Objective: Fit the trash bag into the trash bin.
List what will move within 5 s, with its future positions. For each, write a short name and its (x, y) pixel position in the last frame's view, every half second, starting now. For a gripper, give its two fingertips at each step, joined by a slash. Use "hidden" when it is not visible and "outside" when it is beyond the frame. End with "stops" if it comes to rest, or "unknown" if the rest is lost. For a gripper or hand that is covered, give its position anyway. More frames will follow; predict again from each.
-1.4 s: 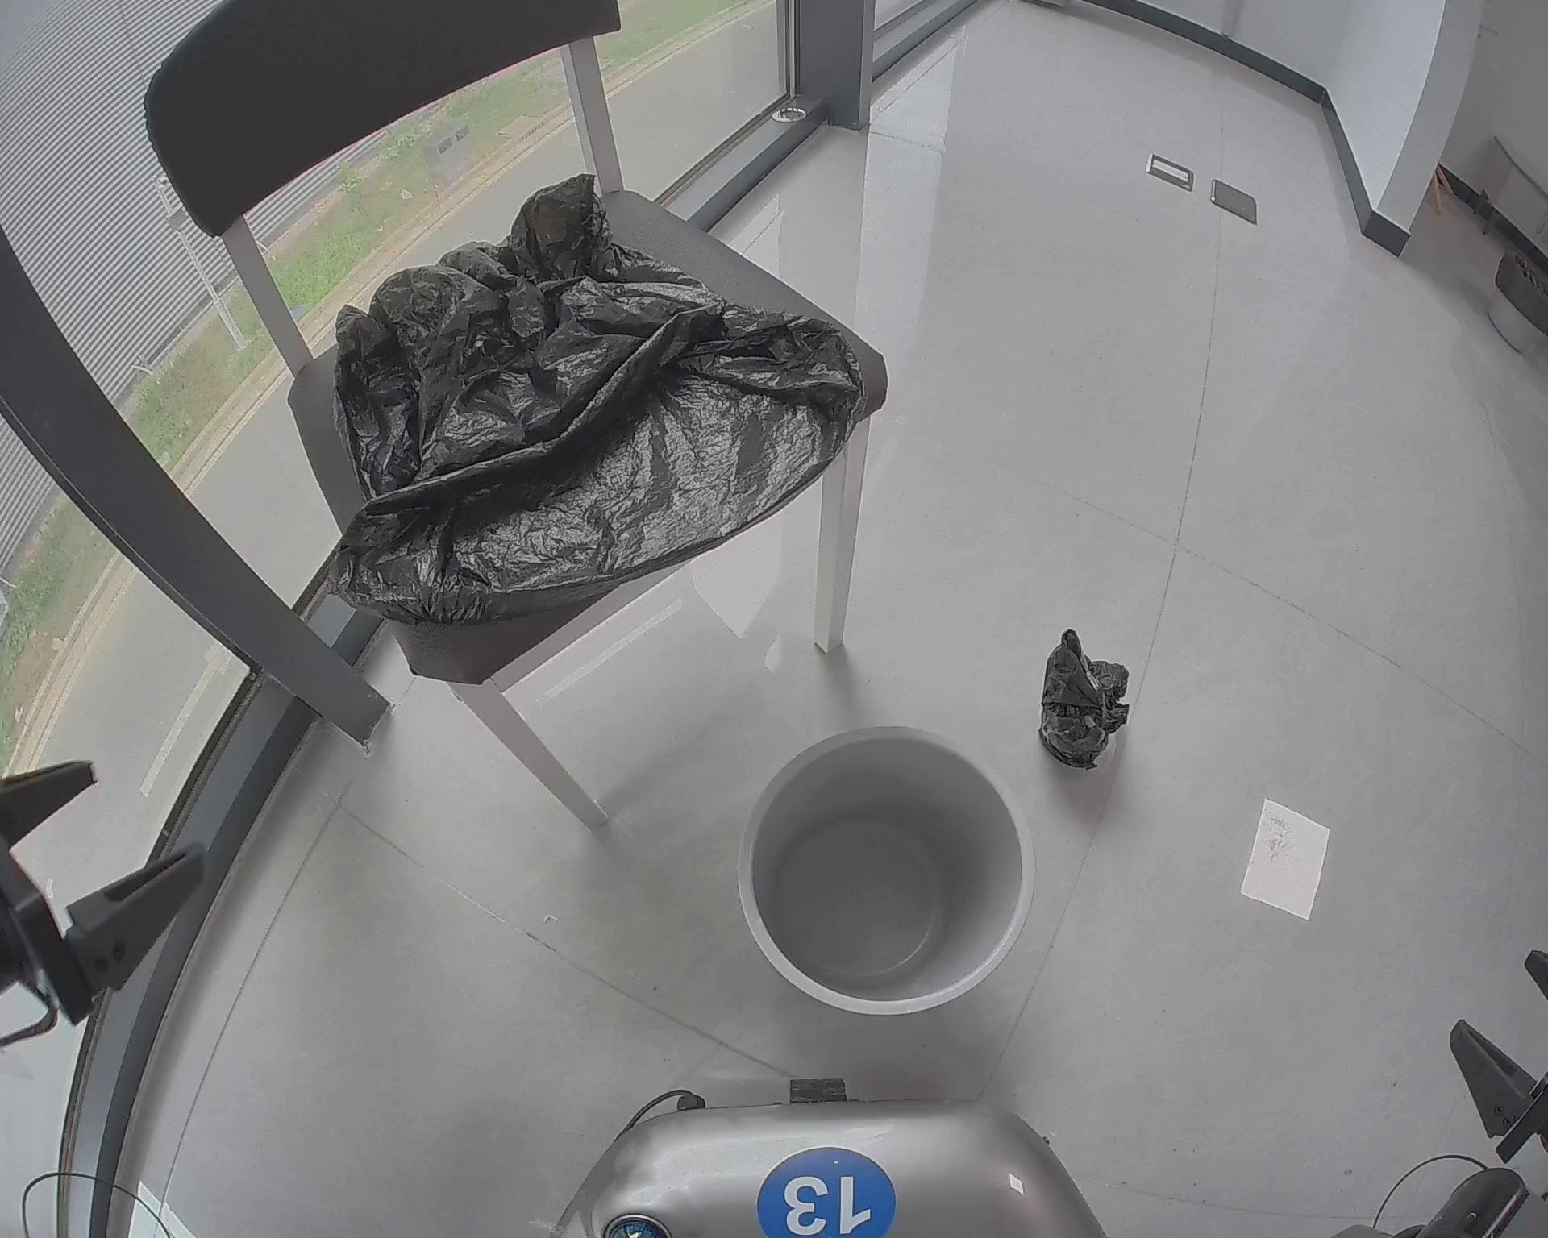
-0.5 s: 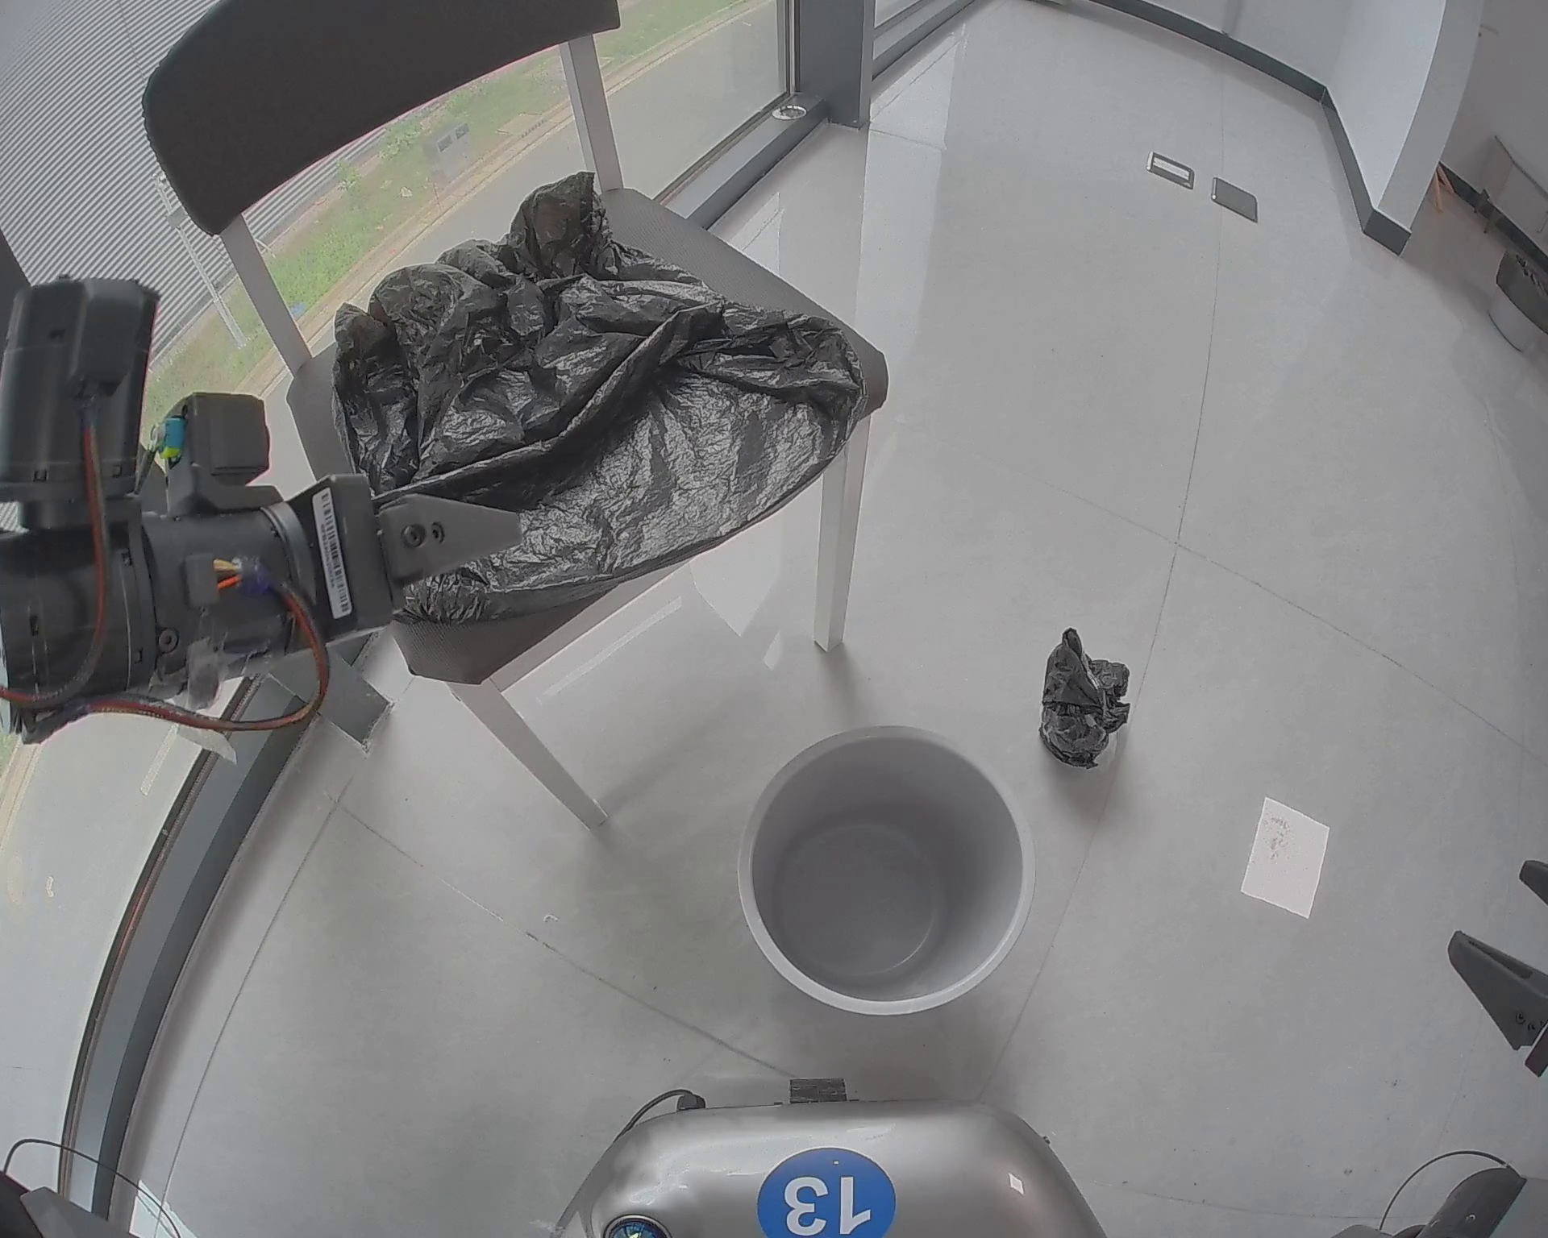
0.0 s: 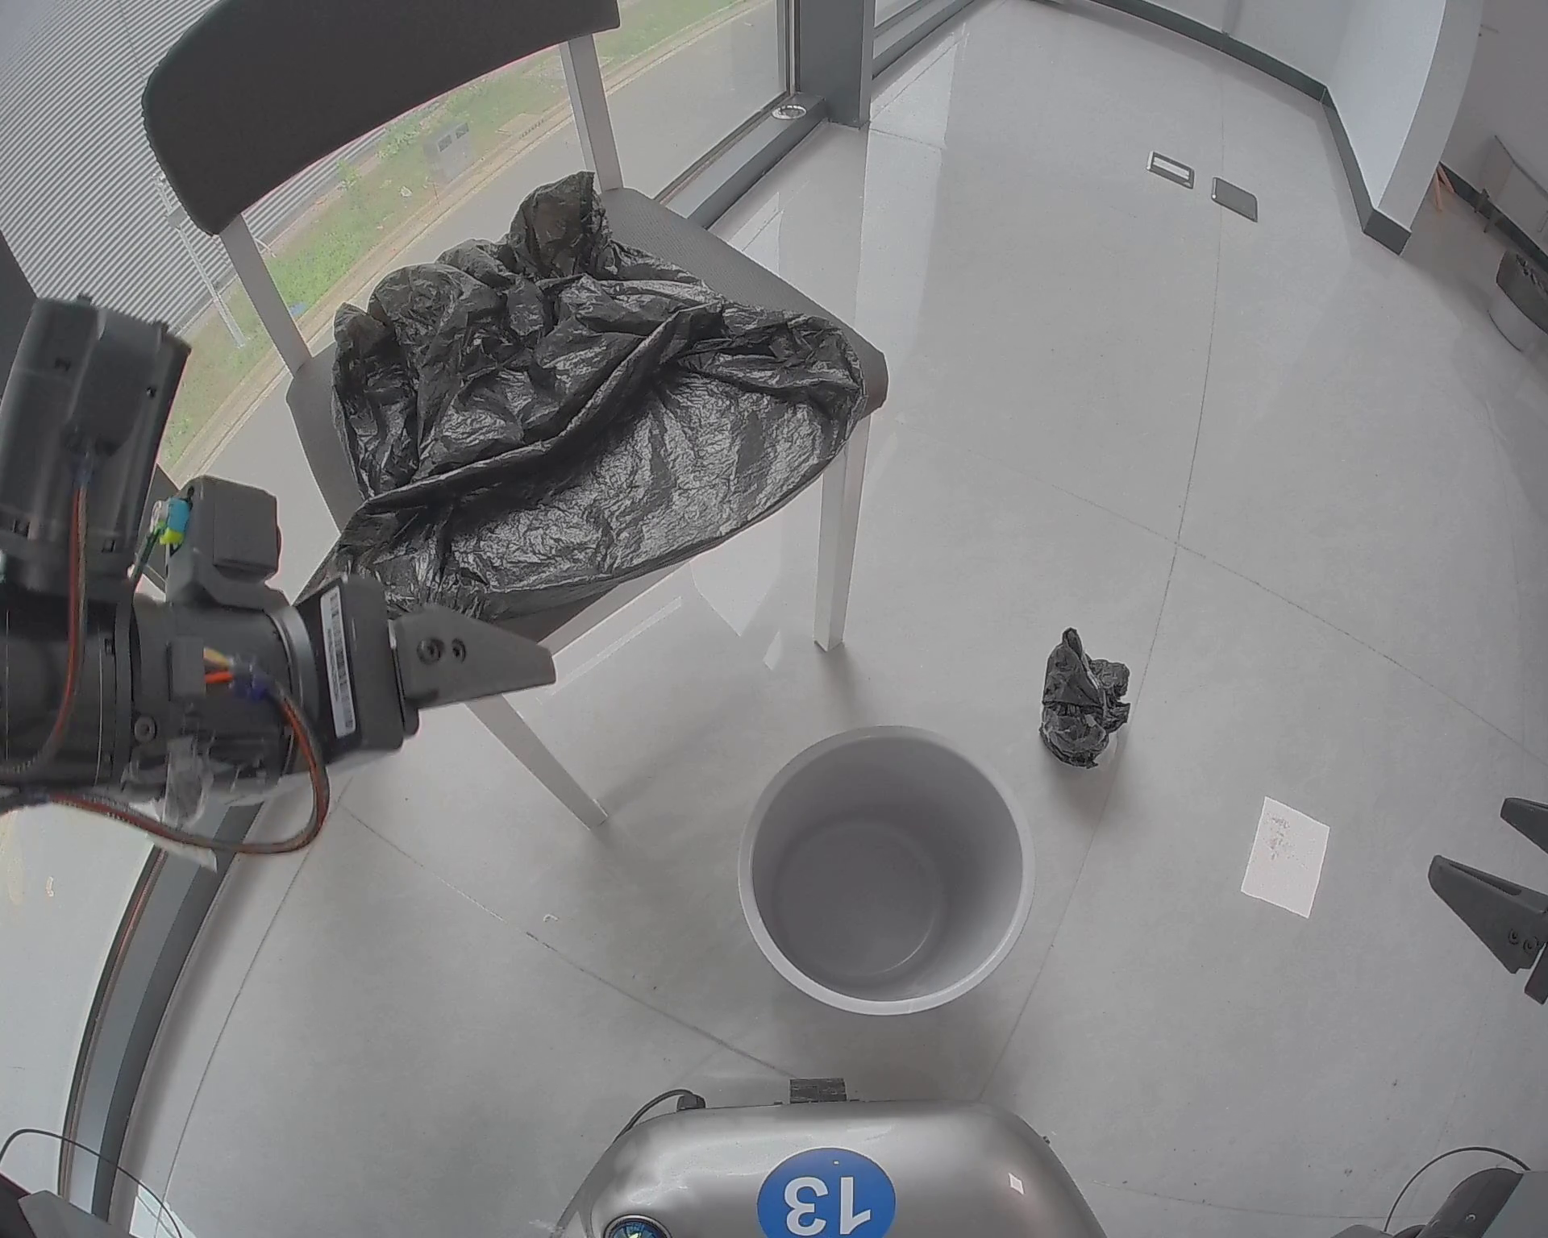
robot's left gripper: (396, 732)/(549, 676) (345, 705)/(488, 670) (424, 641)/(570, 598) (407, 609)/(542, 593) (309, 617)/(436, 592) (319, 570)/(441, 545) (313, 581)/(432, 557) (386, 571)/(397, 568) (389, 591)/(398, 589) (344, 605)/(465, 583) (390, 607)/(431, 600)
robot's right gripper: (1441, 860)/(1509, 810) (1434, 794)/(1501, 757) (1418, 771)/(1486, 735) (1421, 786)/(1484, 743) (1418, 808)/(1482, 762) (1420, 802)/(1483, 757) (1422, 801)/(1484, 755) (1424, 797)/(1485, 752) stops

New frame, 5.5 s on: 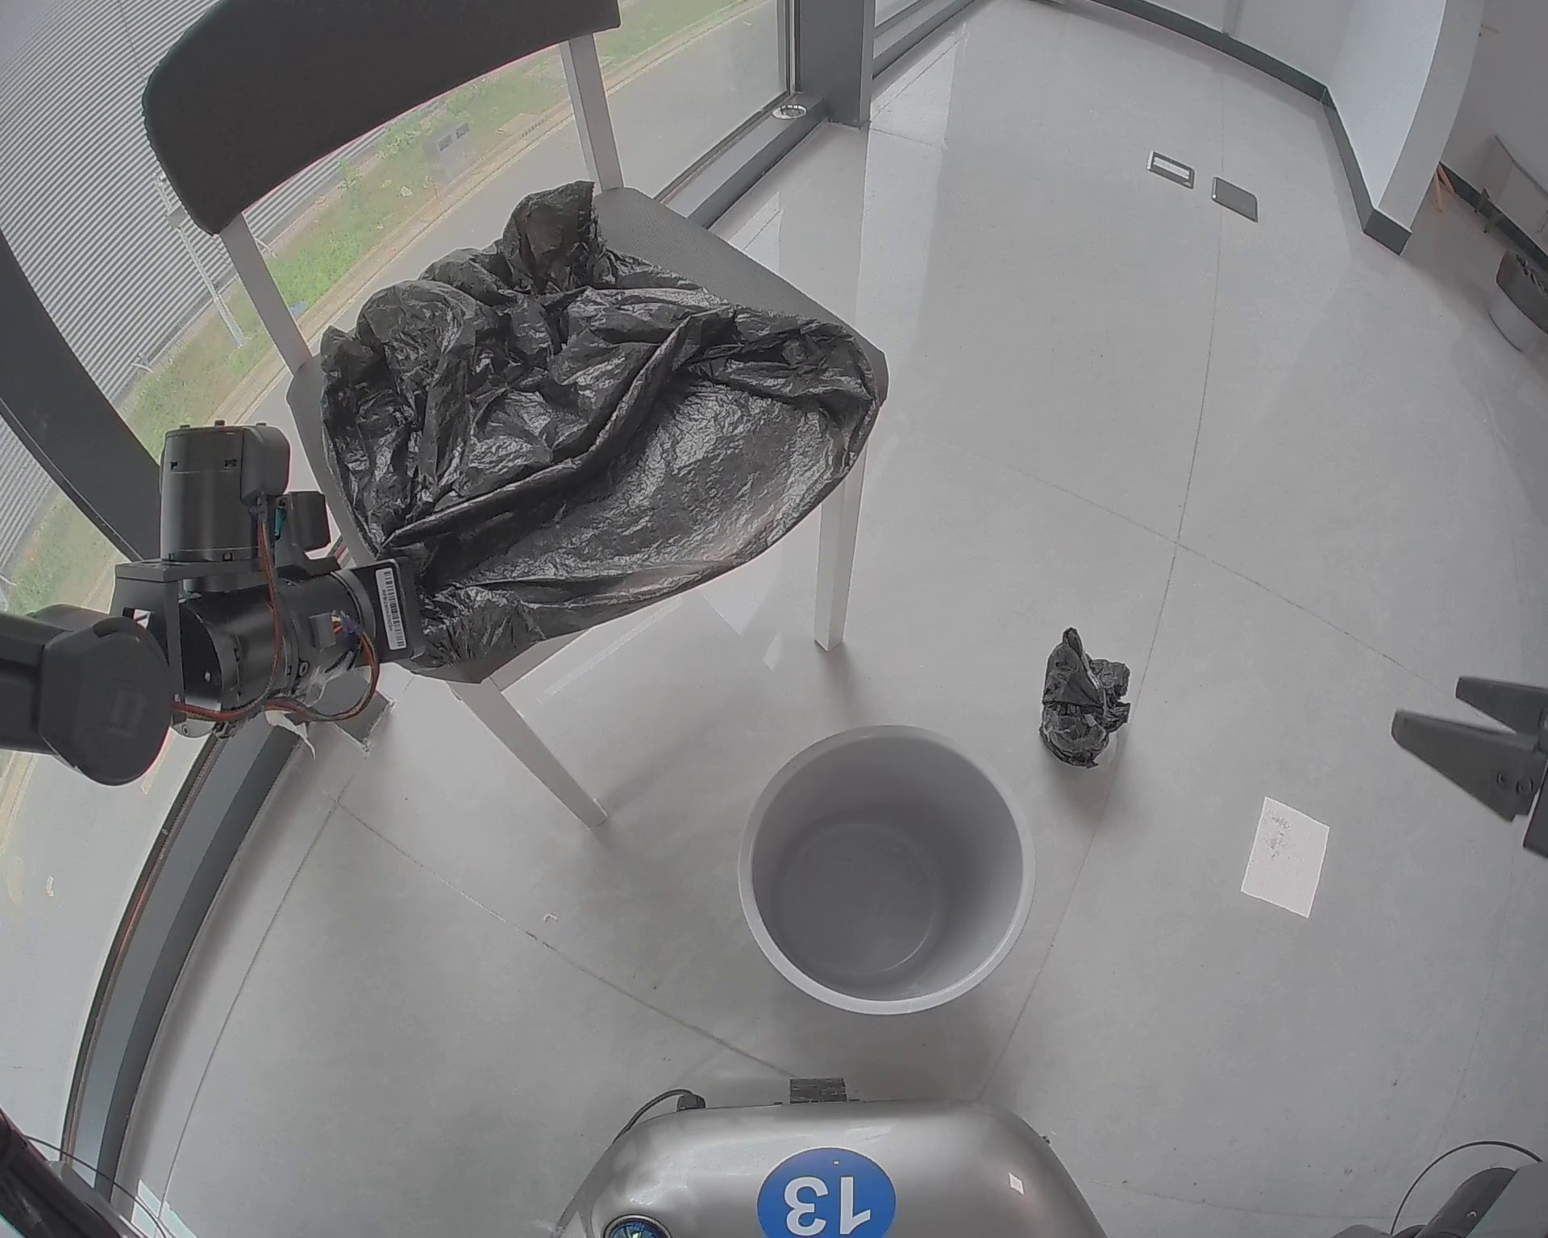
large black trash bag: (585, 442) (593, 436) (598, 432) (600, 430) (600, 428) (605, 426) (613, 424) (645, 433) (665, 441) (689, 415) (709, 384)
robot's left gripper: (408, 597)/(416, 596) (414, 577)/(421, 576) (428, 580)/(435, 579) (424, 572)/(431, 571) (424, 560)/(431, 560) (428, 552)/(435, 551) (439, 543)/(446, 542) (501, 513)/(509, 513) (524, 461)/(532, 460) (574, 258)/(584, 255) (632, 150)/(642, 144)
robot's right gripper: (1402, 719)/(1463, 690) (1288, 458)/(1357, 470) (1122, 325)/(1194, 339) (1050, 386)/(1128, 377) (1011, 371)/(1087, 358) (992, 386)/(1069, 372) (974, 397)/(1050, 378) (1016, 418)/(1090, 402) (1024, 467)/(1097, 450) (995, 540)/(1069, 511) (938, 652)/(1015, 599)

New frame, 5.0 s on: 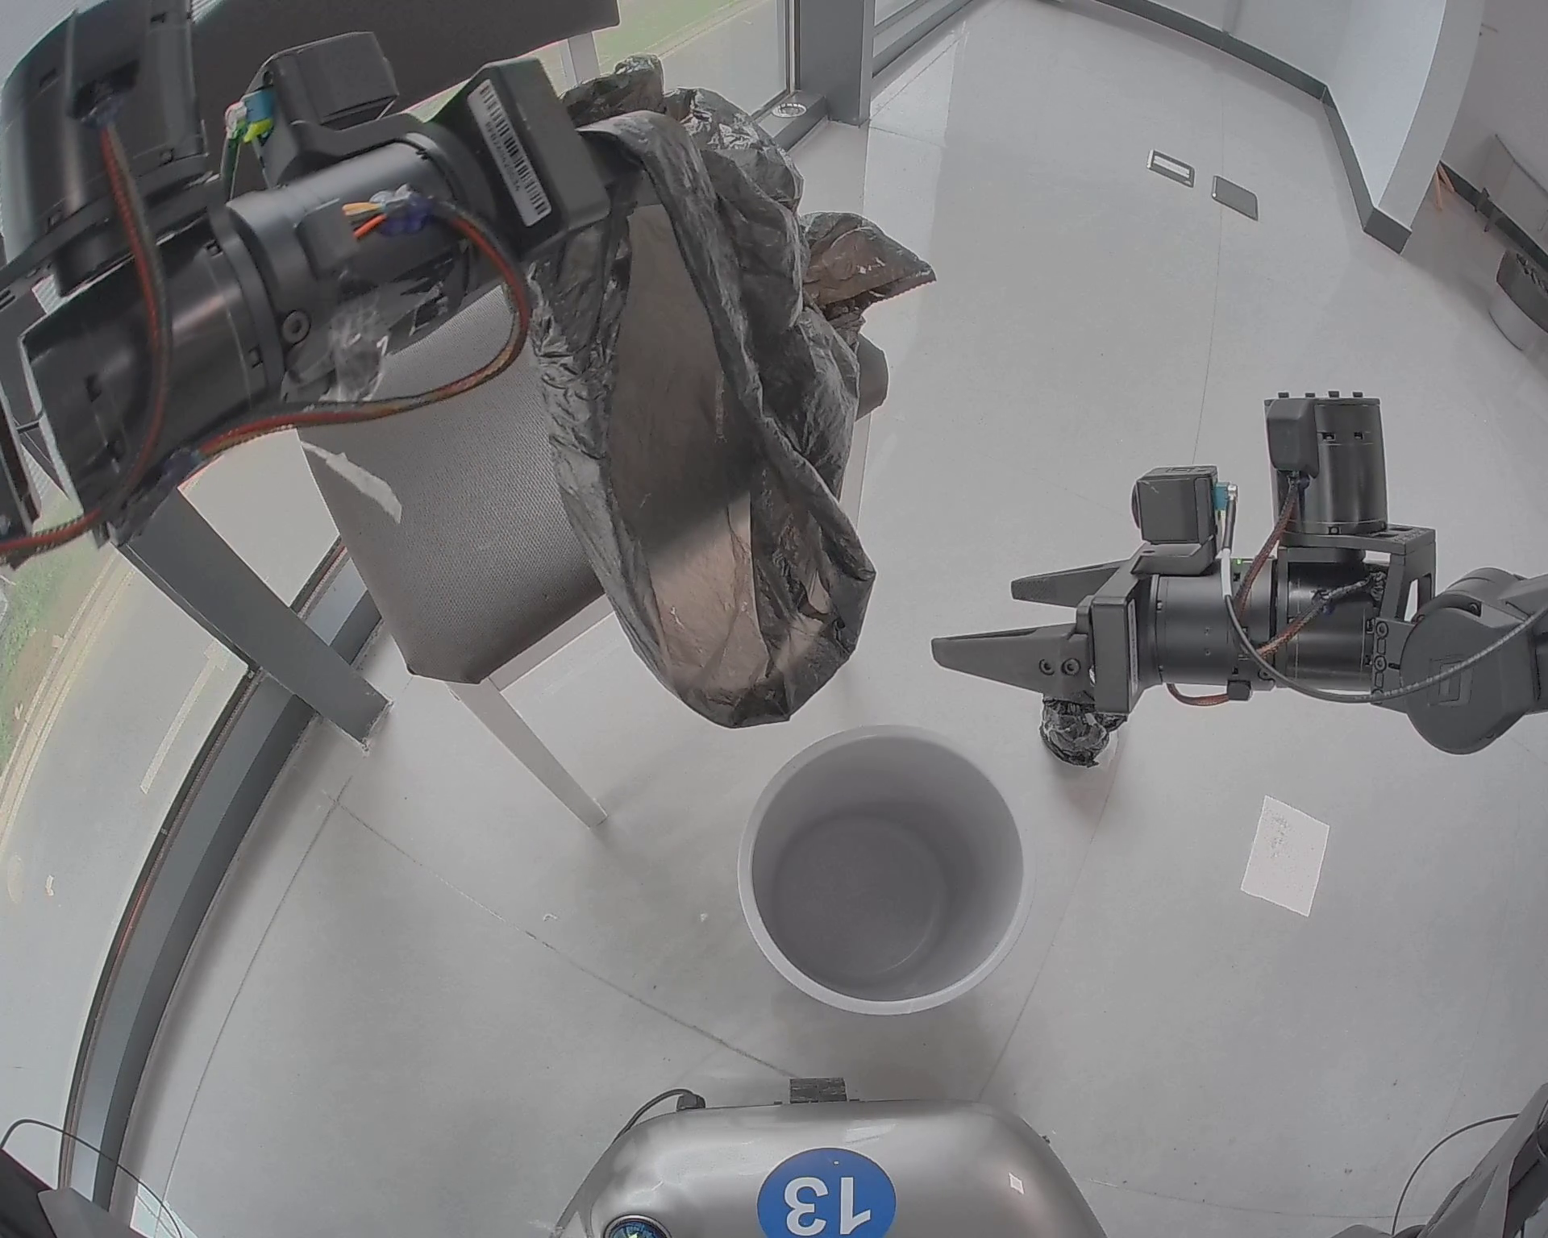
large black trash bag: (709, 384) (672, 421) (670, 399) (697, 392) (731, 529) (796, 676) (862, 823) (916, 941) (926, 945) (940, 950) (953, 939)
robot's left gripper: (632, 150)/(642, 144) (611, 108)/(620, 100) (626, 77)/(636, 68) (649, 71)/(659, 62) (673, 280)/(683, 273) (706, 676)/(716, 675) (848, 862)/(860, 863) (854, 929)/(865, 932) (907, 921)/(917, 923) (978, 904)/(989, 905) (970, 917)/(978, 918)
robot's right gripper: (938, 652)/(1015, 599) (857, 695)/(938, 632) (759, 672)/(846, 614) (771, 652)/(780, 646) (826, 740)/(830, 737) (960, 980)/(963, 975) (1004, 1121)/(1006, 1115) (942, 1152)/(945, 1147) (924, 1172)/(926, 1169) (968, 1129)/(971, 1127) (987, 1099)/(990, 1097)

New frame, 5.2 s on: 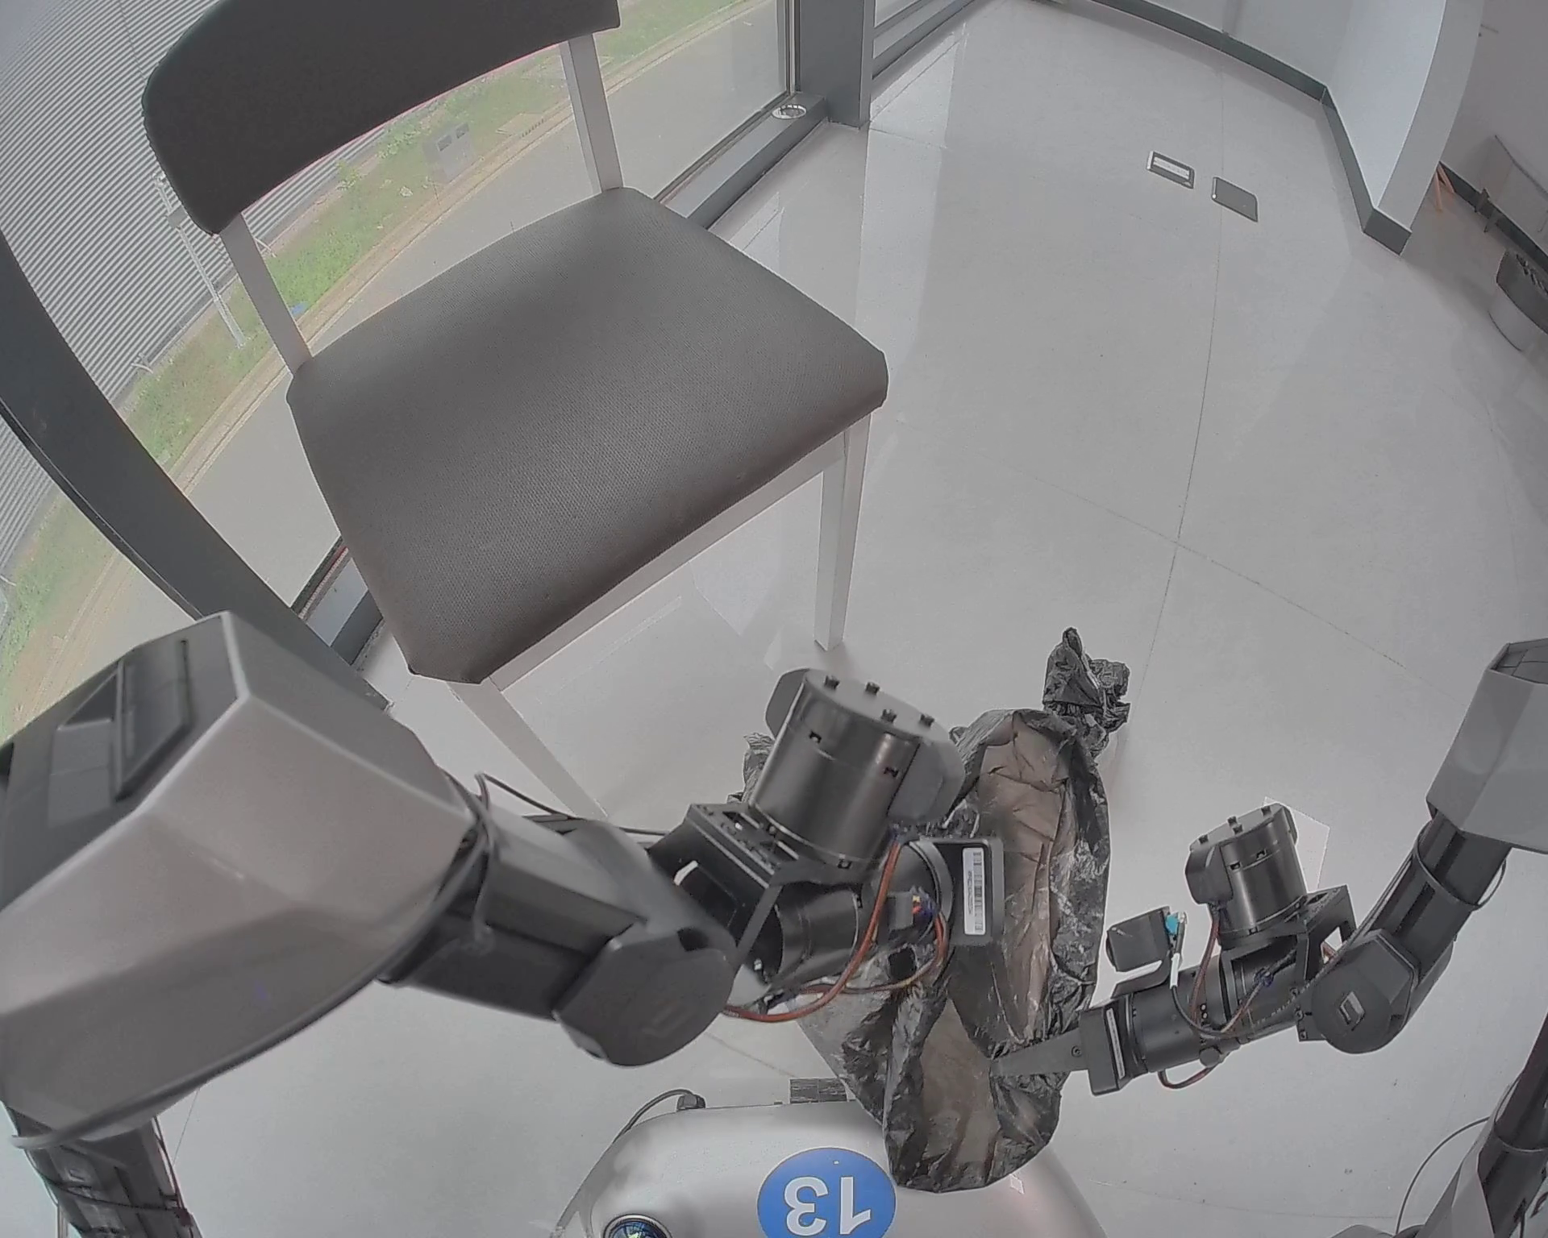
large black trash bag: (953, 928) (943, 839) (926, 856) (938, 863) (929, 870) (919, 878) (924, 883) (915, 881) (905, 879) stops
robot's left gripper: (972, 866)/(980, 867) (884, 717)/(891, 716) (781, 766)/(788, 765) (729, 794)/(736, 794) (702, 827)/(709, 827) (725, 835)/(732, 835) (743, 827)/(751, 828) (773, 871)/(781, 872) (710, 921)/(719, 922) (865, 802)/(875, 798) (889, 975)/(900, 976)
robot's right gripper: (1000, 1071)/(1003, 1070) (1055, 931)/(1058, 931) (1058, 903)/(1060, 903) (1121, 868)/(1123, 868) (1100, 888)/(1103, 888) (1044, 917)/(1047, 917) (1045, 914)/(1077, 910) (1084, 887)/(1142, 883) (1122, 866)/(1178, 858) (1138, 892)/(1192, 878) (1153, 880)/(1206, 861)

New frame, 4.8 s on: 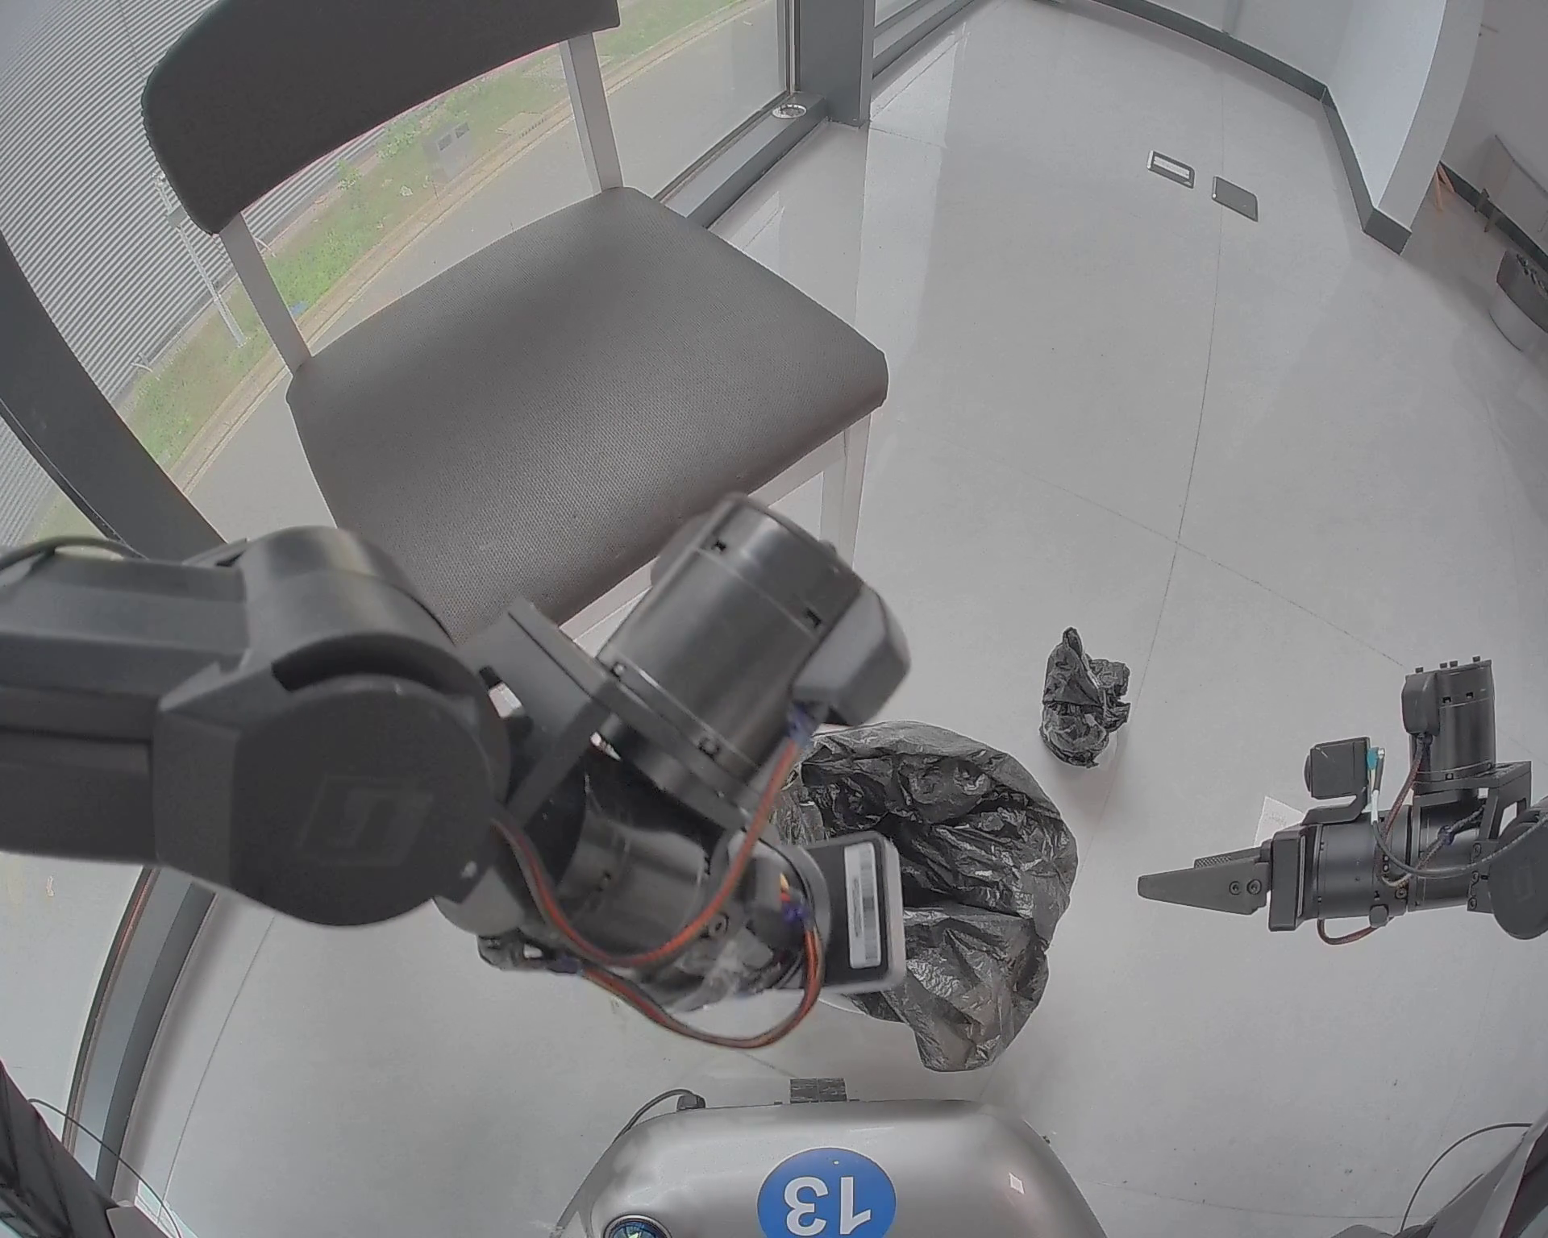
robot's left gripper: (844, 960)/(855, 958) (902, 967)/(1001, 973) (900, 919)/(1063, 939) (871, 863)/(1019, 878) (799, 825)/(942, 835) (732, 831)/(872, 842) (735, 841)/(870, 851) (810, 857)/(945, 872) (876, 885)/(882, 886) (838, 884)/(933, 894) (833, 887)/(967, 904)
robot's right gripper: (1145, 890)/(1198, 873) (1188, 863)/(1237, 830) (1242, 894)/(1284, 830) (1270, 892)/(1309, 819) (1276, 887)/(1313, 814) (1270, 877)/(1309, 807) (1257, 847)/(1297, 784) (1252, 846)/(1292, 787) (1255, 838)/(1295, 781) stops

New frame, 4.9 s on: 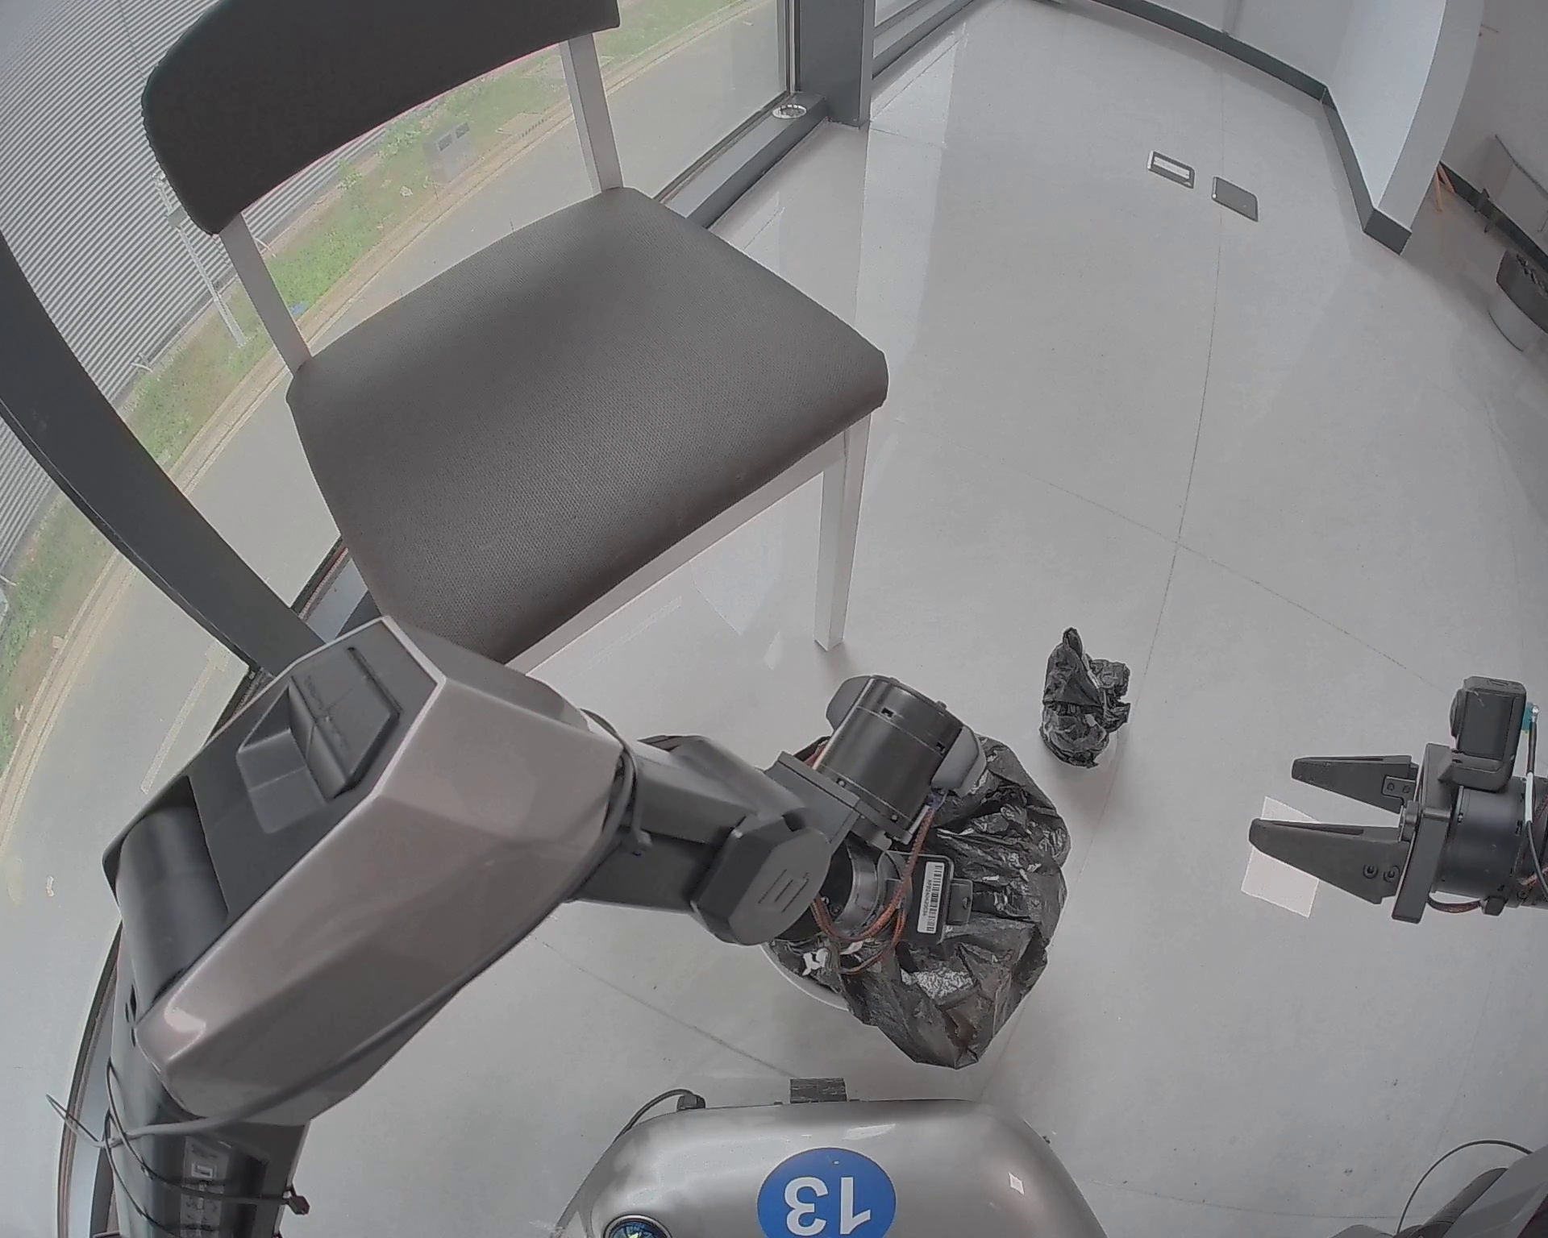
large black trash bag: (902, 883) (899, 876) (896, 870) (893, 863) (879, 864) (866, 865) (866, 868) (873, 873) (882, 866) stops
robot's left gripper: (826, 887)/(960, 903) (873, 884)/(1001, 903) (920, 887)/(926, 888) (850, 838)/(856, 839) (696, 828)/(702, 829) (631, 840)/(637, 841) (684, 834)/(690, 835) (674, 839)/(704, 843) (630, 785)/(752, 795) (673, 768)/(809, 771) (818, 805)/(959, 809)
robot's right gripper: (1257, 833)/(1297, 776) (1258, 850)/(1291, 787) (1267, 855)/(1296, 787) (1265, 857)/(1295, 790) (1264, 853)/(1293, 787) (1260, 849)/(1290, 784) (1260, 856)/(1289, 791) (1258, 859)/(1288, 794) (1258, 862)/(1288, 798) (1256, 880)/(1288, 815) (1260, 885)/(1290, 819)

